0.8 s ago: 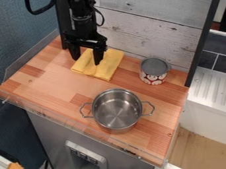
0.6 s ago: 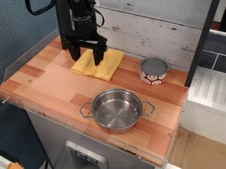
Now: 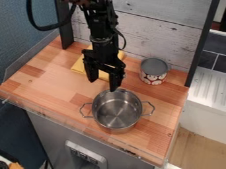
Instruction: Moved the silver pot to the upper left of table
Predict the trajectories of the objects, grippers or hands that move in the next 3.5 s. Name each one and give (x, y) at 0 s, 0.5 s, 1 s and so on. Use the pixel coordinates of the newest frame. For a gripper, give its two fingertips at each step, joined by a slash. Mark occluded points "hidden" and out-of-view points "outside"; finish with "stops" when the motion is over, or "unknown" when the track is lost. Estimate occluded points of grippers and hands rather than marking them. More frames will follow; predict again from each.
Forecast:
silver pot: (117, 111) (118, 111) (123, 114) (114, 96) (78, 65) (54, 63) (46, 64) (45, 65)
black robot gripper: (92, 82)/(113, 91) (97, 95)/(114, 105) (103, 104)/(107, 106) (92, 90)/(96, 91) (56, 65)/(60, 65) (32, 63)/(37, 63) (22, 67)/(29, 67) (14, 61)/(33, 62)

